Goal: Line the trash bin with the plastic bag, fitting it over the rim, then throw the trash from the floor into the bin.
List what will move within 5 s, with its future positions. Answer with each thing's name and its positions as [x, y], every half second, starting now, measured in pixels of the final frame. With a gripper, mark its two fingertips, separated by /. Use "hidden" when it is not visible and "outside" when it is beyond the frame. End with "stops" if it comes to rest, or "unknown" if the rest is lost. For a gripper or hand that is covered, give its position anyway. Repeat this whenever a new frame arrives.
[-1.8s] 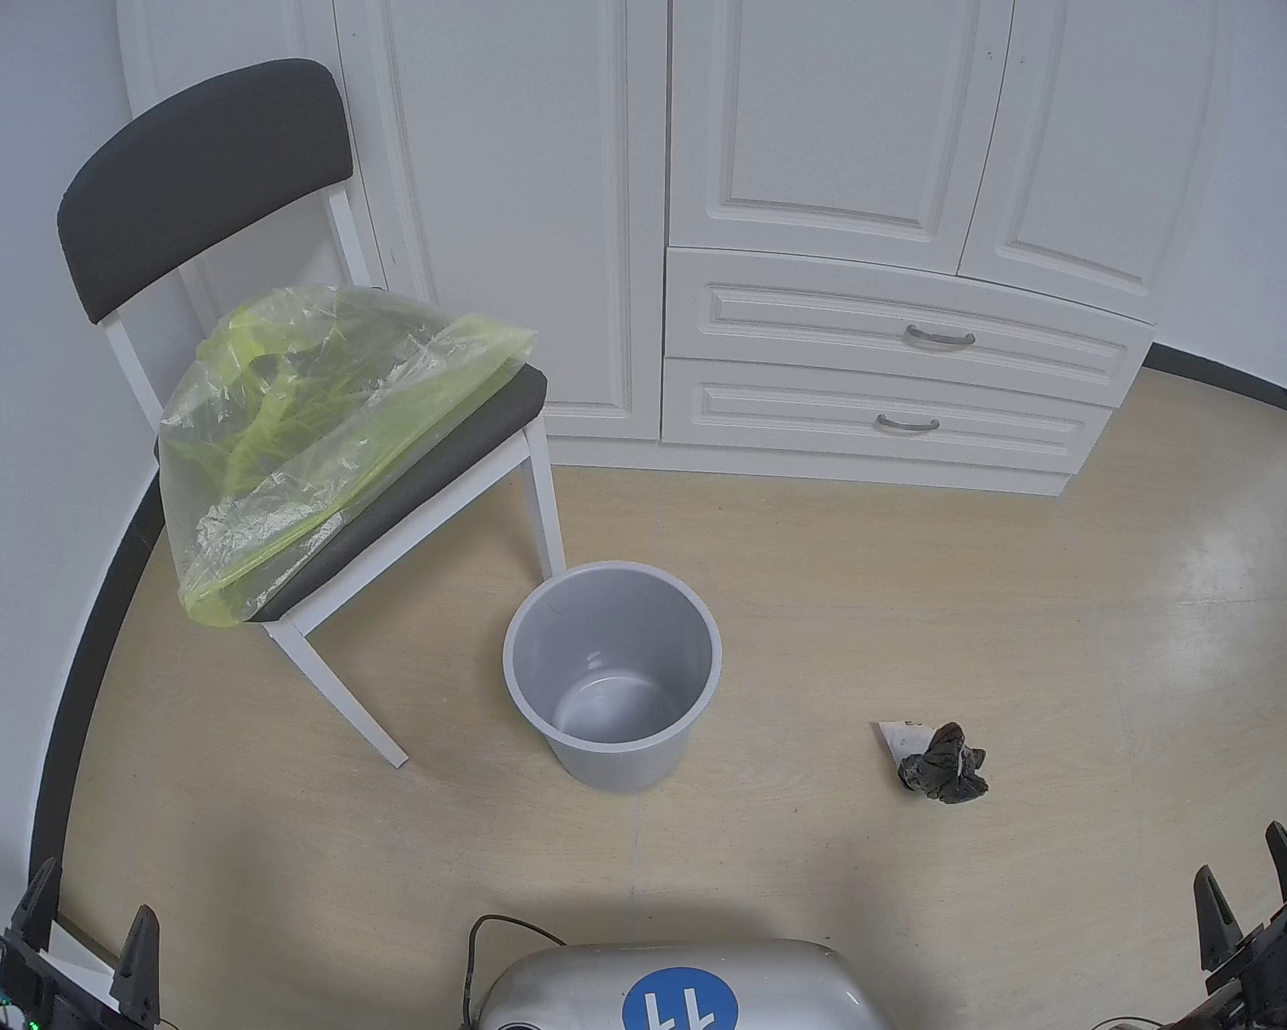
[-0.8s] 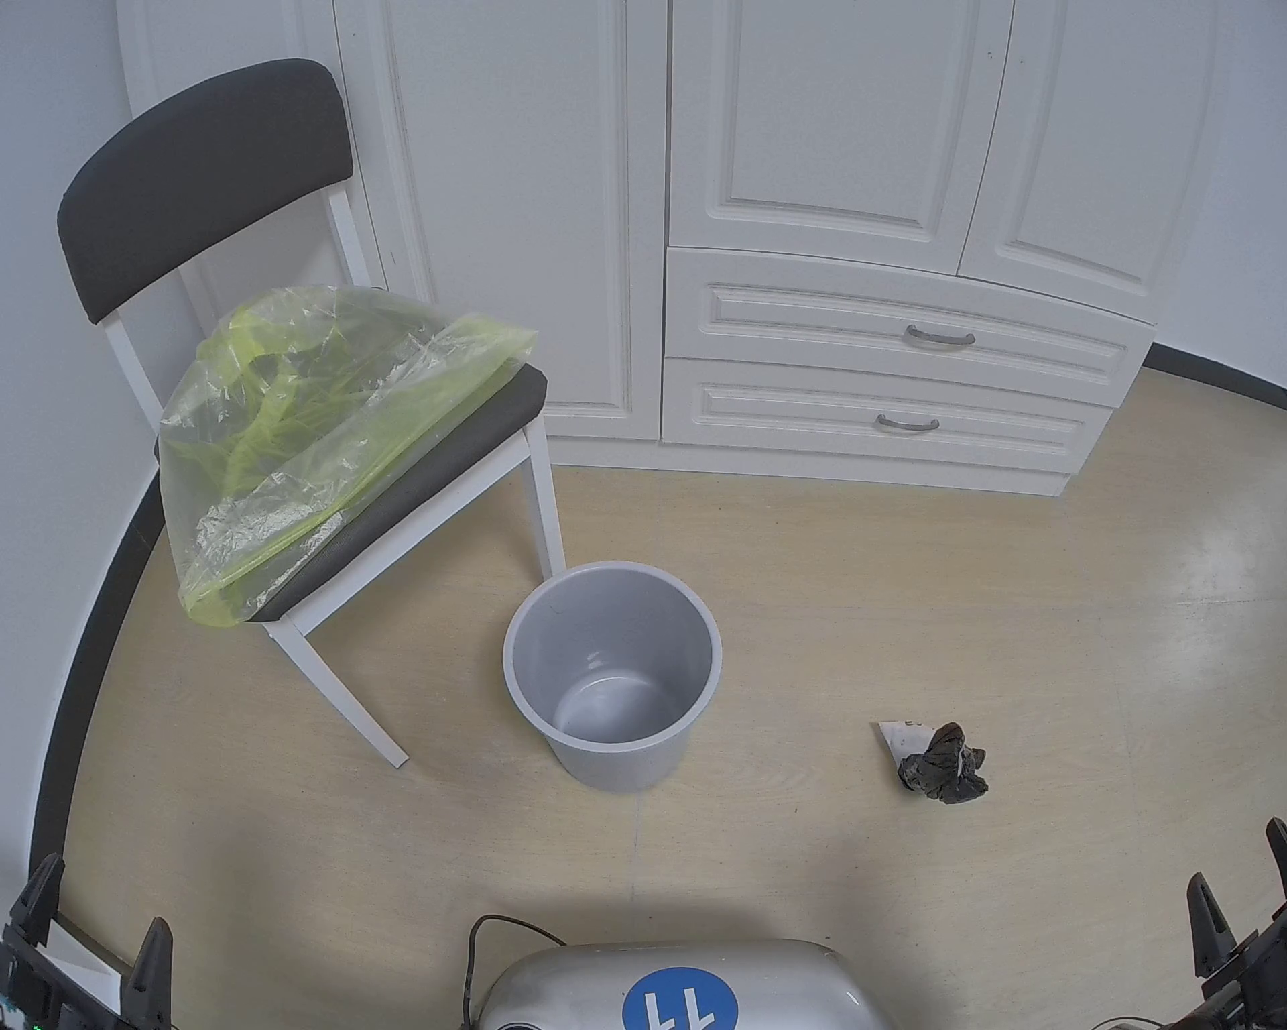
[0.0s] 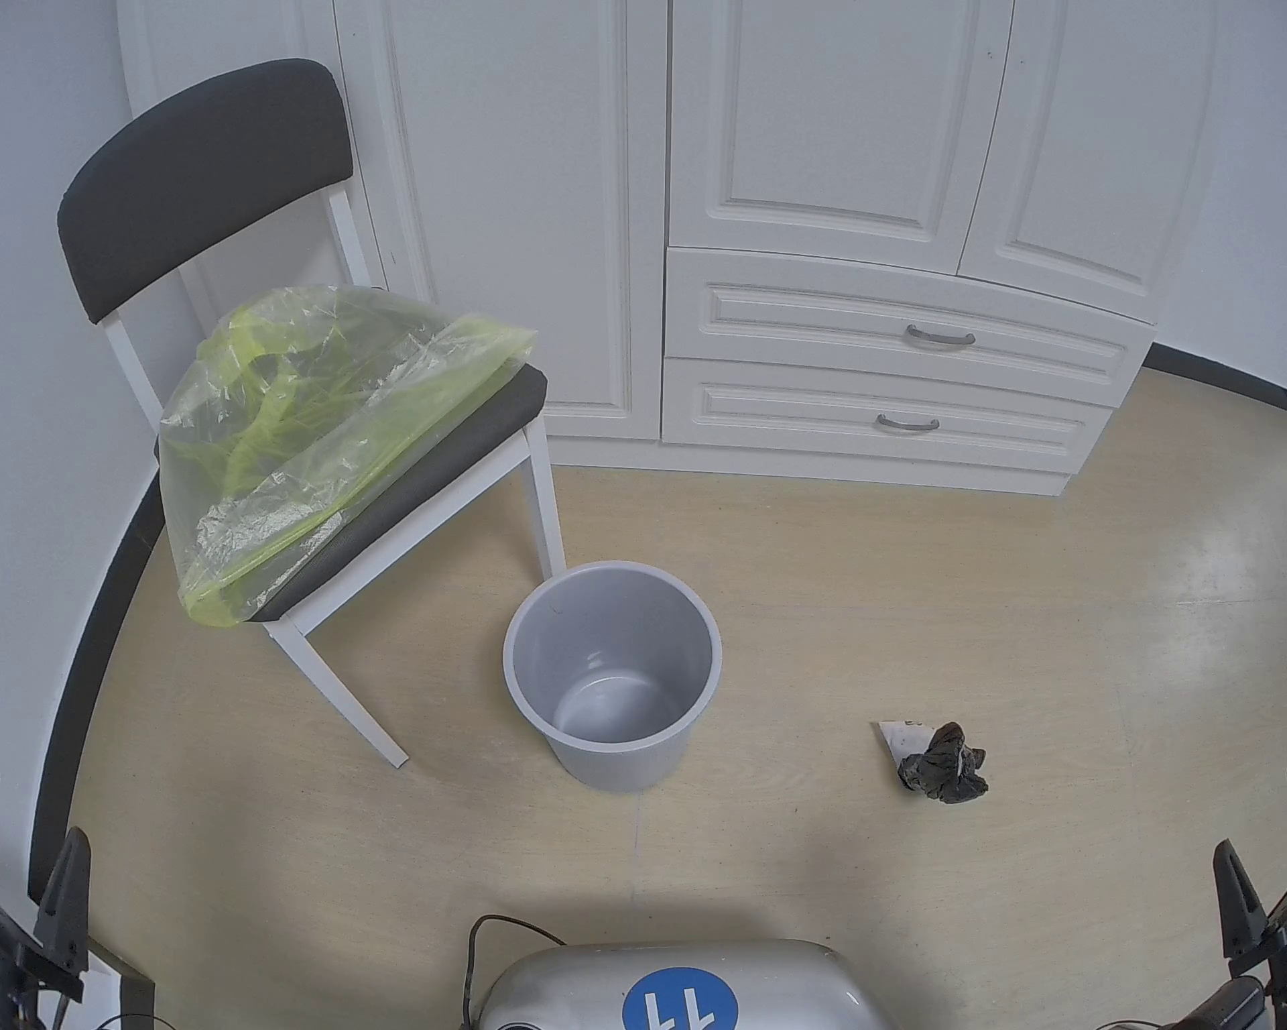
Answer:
robot's left gripper: outside/[78, 830] [16, 696]/[108, 745] [16, 699]/[109, 748] [8, 694]/[98, 744] [17, 721]/[110, 774] [16, 747]/[110, 804] [17, 782]/[110, 844] [19, 794]/[113, 856] [30, 806]/[126, 871] [48, 825]/[144, 888] outside/[61, 803]
robot's right gripper: [1223, 844]/outside [1250, 724]/outside outside outside [1227, 821]/outside [1197, 876]/[1265, 829] stops

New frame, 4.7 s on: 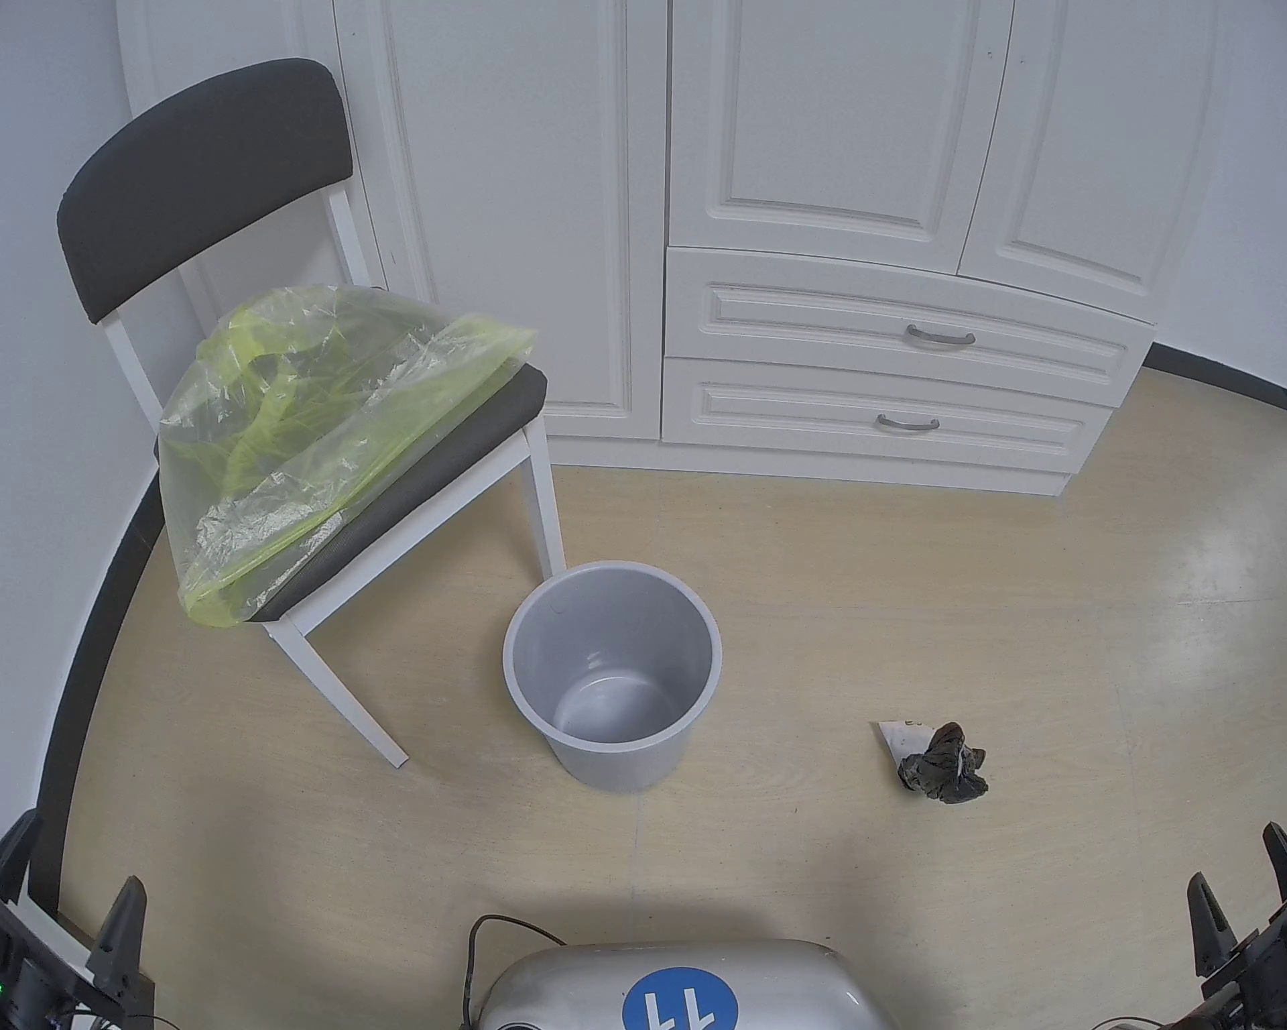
robot's left gripper: [40, 816]/[136, 880] outside/[21, 750] outside/[30, 726] [4, 584]/[95, 610] [91, 535]/[191, 568] [143, 538]/[238, 583] [151, 555]/[242, 600] [135, 549]/[221, 594] [142, 512]/[229, 550] [147, 519]/[234, 560] [143, 531]/[228, 574]
robot's right gripper: [1197, 878]/[1266, 830] [1200, 875]/[1267, 830] outside [1246, 587]/outside [1124, 590]/[1186, 569] [1103, 628]/[1166, 603] [1098, 629]/[1162, 606] [1108, 616]/[1172, 597] [1119, 602]/[1182, 586] [1127, 589]/[1189, 576] [1130, 587]/[1191, 574]

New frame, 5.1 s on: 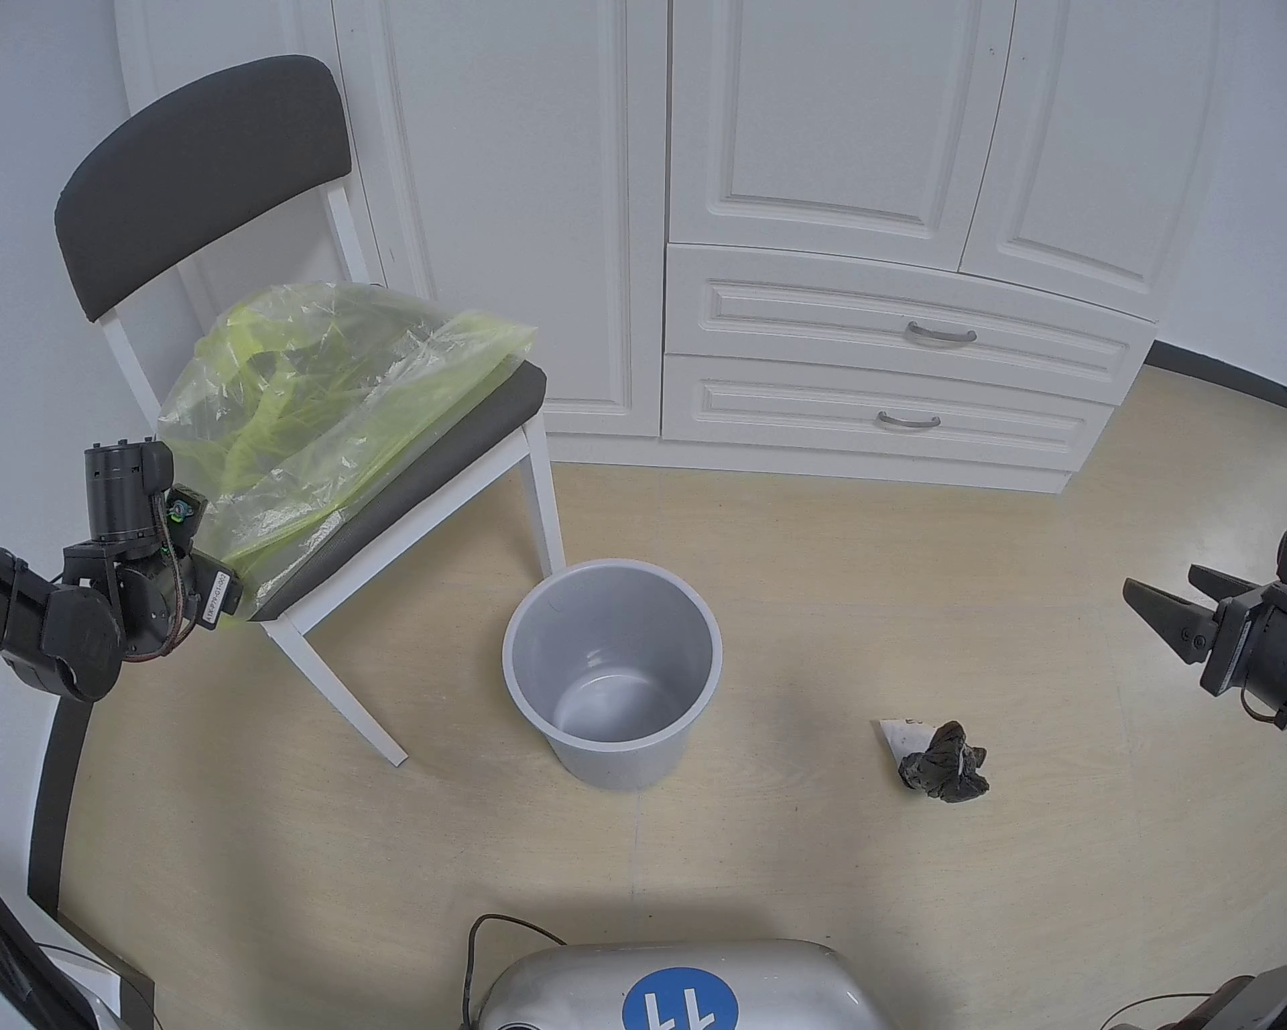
yellow translucent plastic bag: [318, 427] [312, 427] [310, 434] [325, 449] [374, 447] [419, 418] [516, 405] [566, 425] [551, 399] [537, 373] [538, 353]
robot's left gripper: [141, 531]/[226, 574] [181, 553]/[186, 555] [174, 560]/[179, 562] [180, 504]/[186, 506] [227, 367]/[234, 369] [262, 263]/[269, 265] [314, 49]/[323, 49] [368, 28]/[378, 28] outside outside outside
robot's right gripper: [1130, 587]/[1192, 574] [1131, 587]/[1192, 573] [1142, 595]/[1204, 569] [1142, 595]/[1203, 561] [1064, 668]/[1126, 614] [1031, 704]/[1092, 646] [959, 726]/[1027, 682] [897, 730]/[974, 698] [833, 744]/[924, 720] [808, 614]/[905, 636] [783, 616]/[881, 644]

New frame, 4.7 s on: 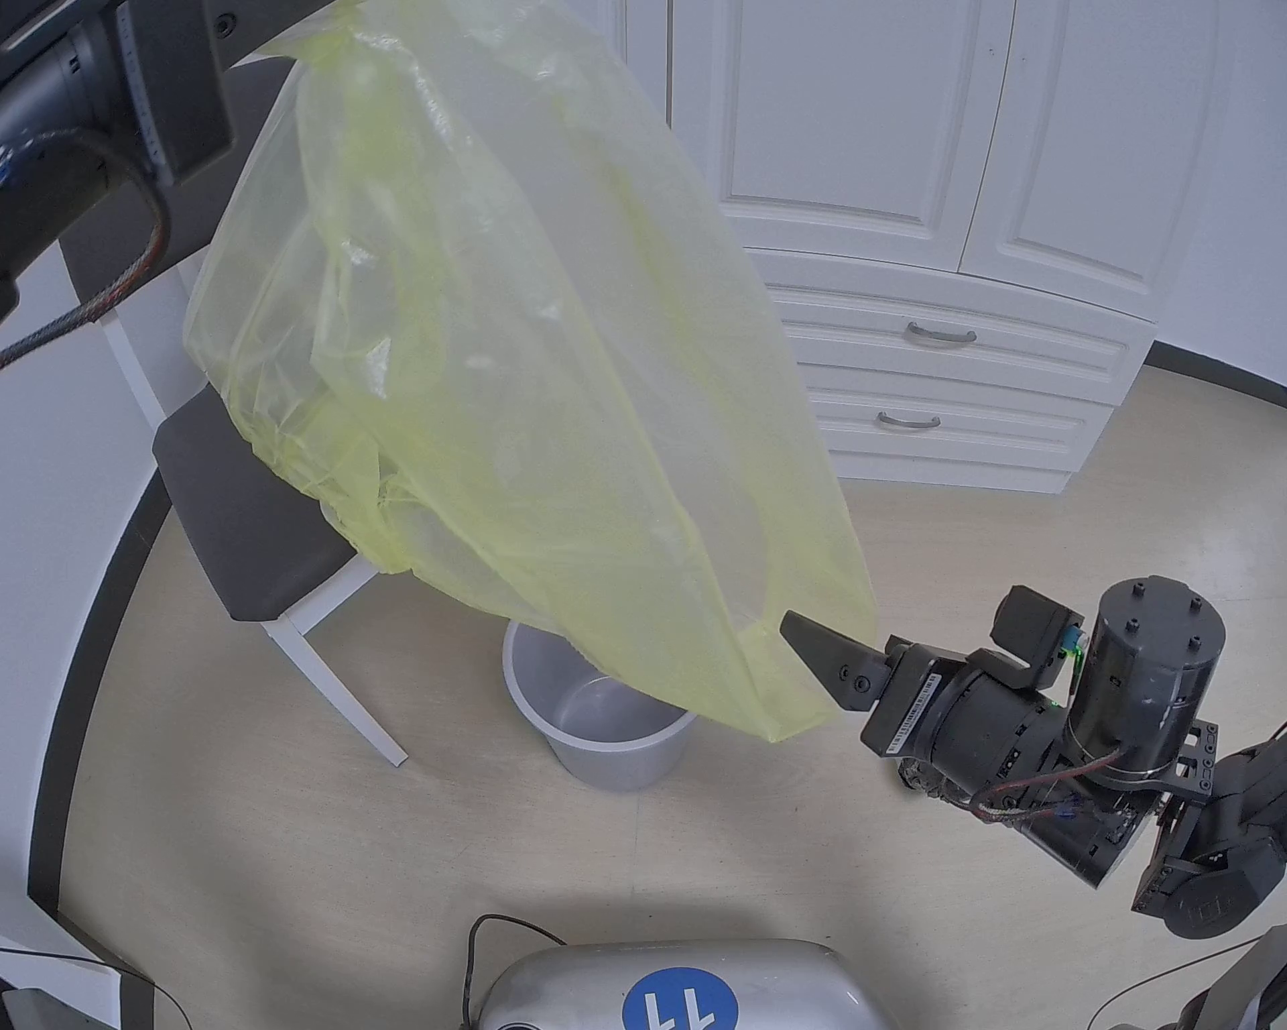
yellow translucent plastic bag: [531, 362] [542, 348] [557, 353] [573, 370] [654, 447] [674, 623] [672, 661] [676, 679] [665, 689] stops
robot's left gripper: outside outside outside outside [379, 184]/[389, 185] [379, 557]/[387, 560] [348, 566]/[355, 568] [322, 578]/[329, 579] [309, 611]/[315, 614] [308, 616]/[315, 619] [282, 608]/[288, 611]
robot's right gripper: [792, 621]/[891, 643] [780, 613]/[878, 642] [796, 611]/[867, 634] [855, 598]/[860, 600] [936, 588]/[940, 589] [954, 602]/[959, 602] [986, 608]/[991, 606] [1010, 615]/[1016, 612] [1005, 627]/[1011, 624] [1026, 634]/[1031, 632] [1045, 660]/[1050, 657]

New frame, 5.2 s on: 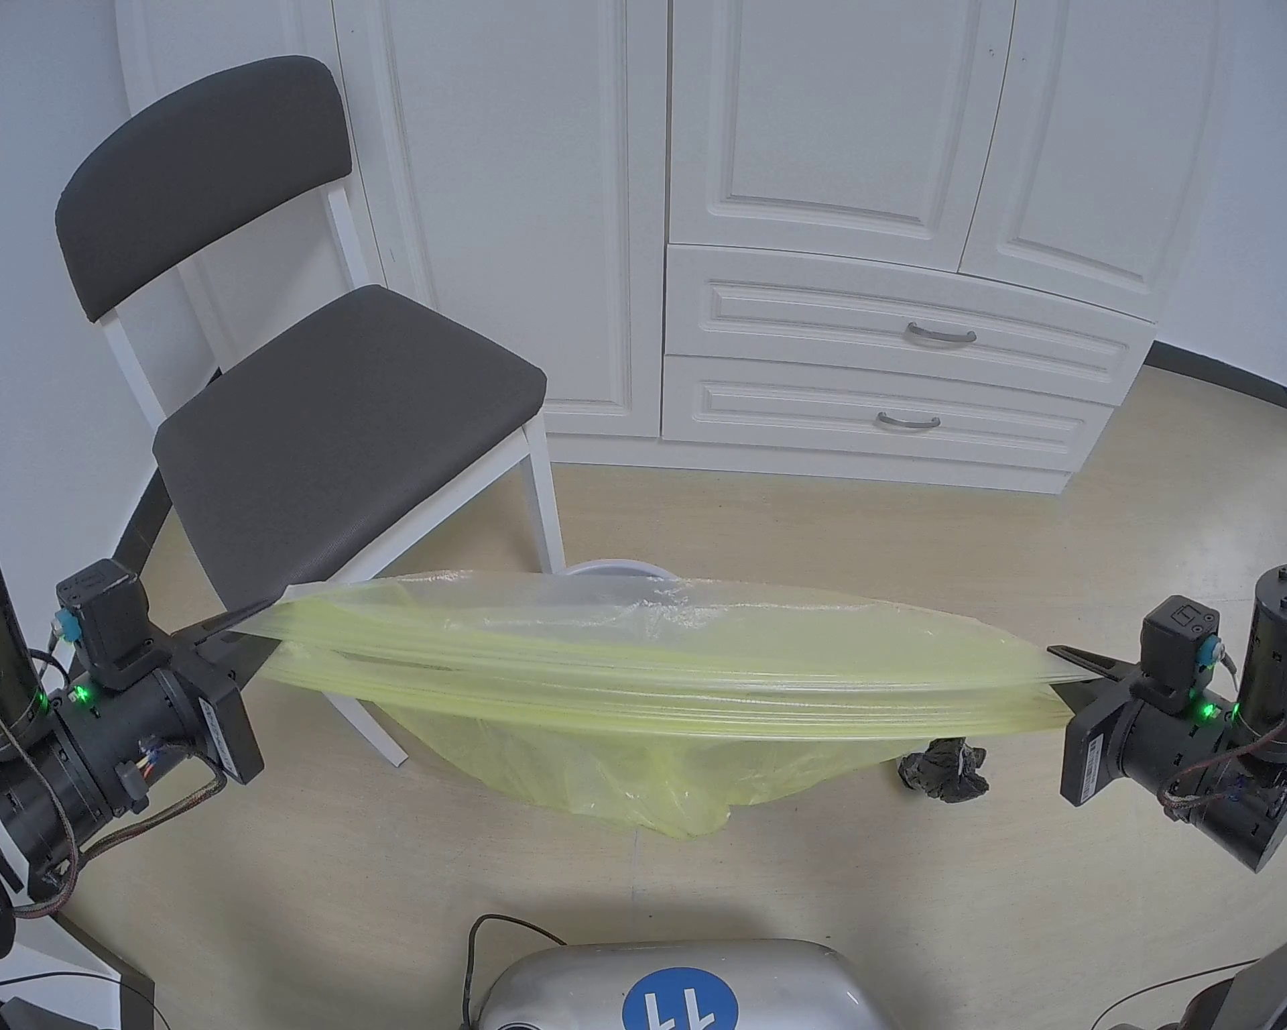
yellow translucent plastic bag: [656, 688] [662, 694] [684, 652] [706, 587] [672, 605] [632, 657] [617, 650] [651, 656] [641, 674] [636, 680] [633, 685]
robot's left gripper: [274, 602]/[280, 605] [289, 595]/[295, 598] [364, 501]/[370, 503] [475, 436]/[483, 437] [569, 461]/[577, 462] [576, 480]/[584, 481] [587, 492]/[594, 493] [622, 520]/[629, 520] [598, 537]/[603, 536] [570, 543]/[575, 542] [562, 557]/[568, 556]
robot's right gripper: [1054, 657]/[1060, 654] [1038, 648]/[1044, 645] [995, 574]/[1001, 572] [908, 517]/[914, 516] [783, 614]/[790, 612] [724, 625]/[730, 624] [720, 624]/[725, 624] [750, 631]/[755, 632] [746, 641]/[751, 641] stops

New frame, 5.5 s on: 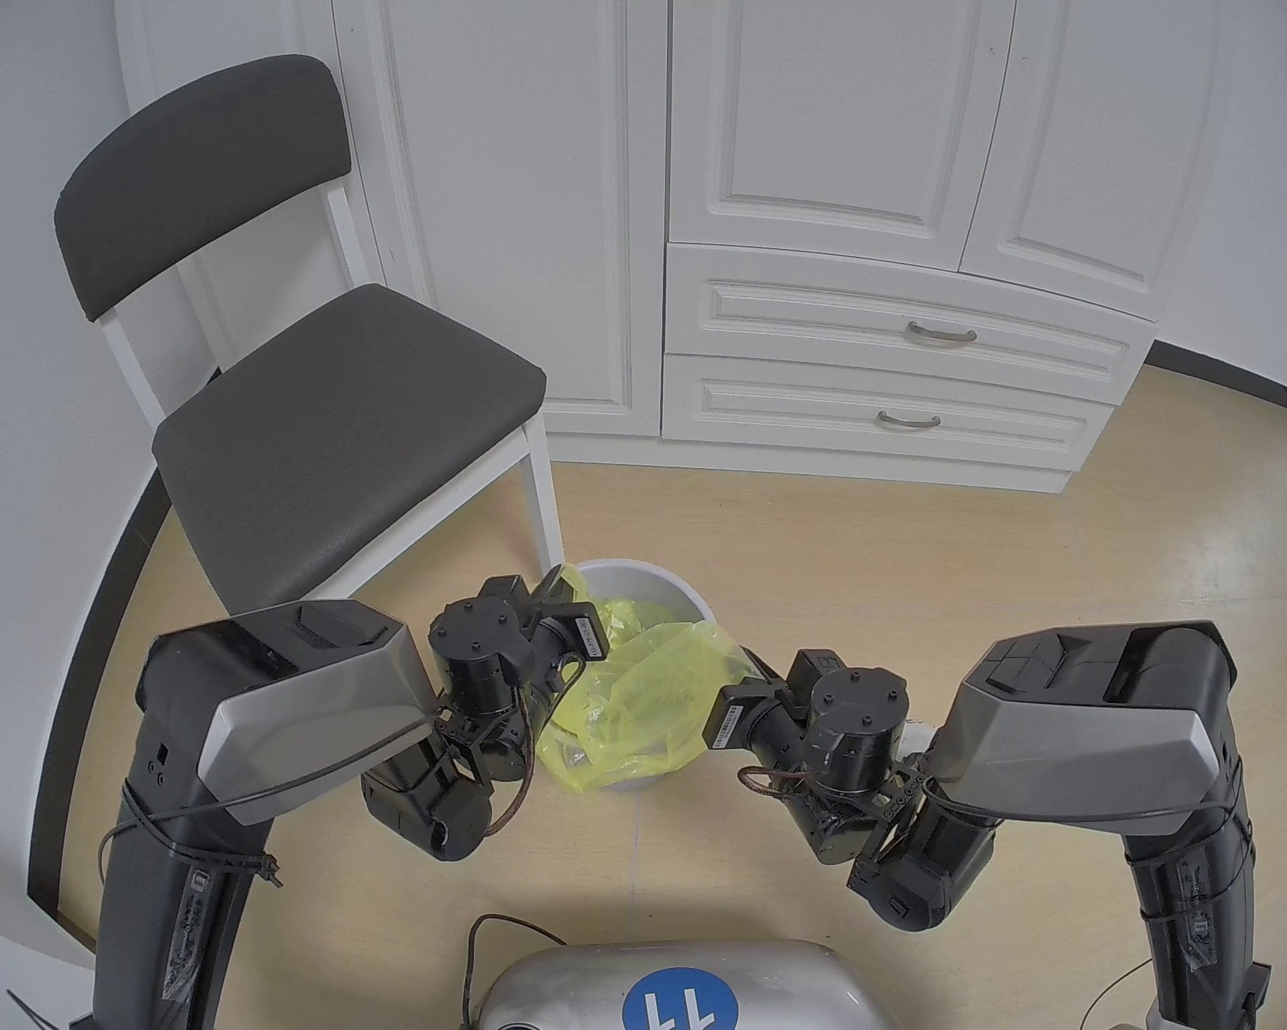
yellow translucent plastic bag: [631, 690] [613, 674] [599, 662] [609, 660] [621, 669] [621, 683] [612, 693] [628, 668] [633, 664] [630, 677] [631, 682]
robot's left gripper: [559, 572]/[565, 571] [545, 565]/[551, 564] [534, 554]/[540, 553] [541, 552]/[546, 551] [567, 568]/[573, 567] [595, 602]/[600, 601] [602, 613]/[607, 613] [608, 598]/[613, 597] [597, 590]/[601, 589] [555, 586]/[559, 584] [528, 602]/[533, 601]
robot's right gripper: [735, 653]/[740, 653] [691, 613]/[696, 613] [639, 592]/[644, 593] [680, 587]/[684, 588] [721, 565]/[725, 567] [704, 611]/[708, 613] [699, 640]/[702, 641] [718, 576]/[722, 578] [720, 568]/[724, 569] [695, 622]/[699, 623] [746, 615]/[750, 616]

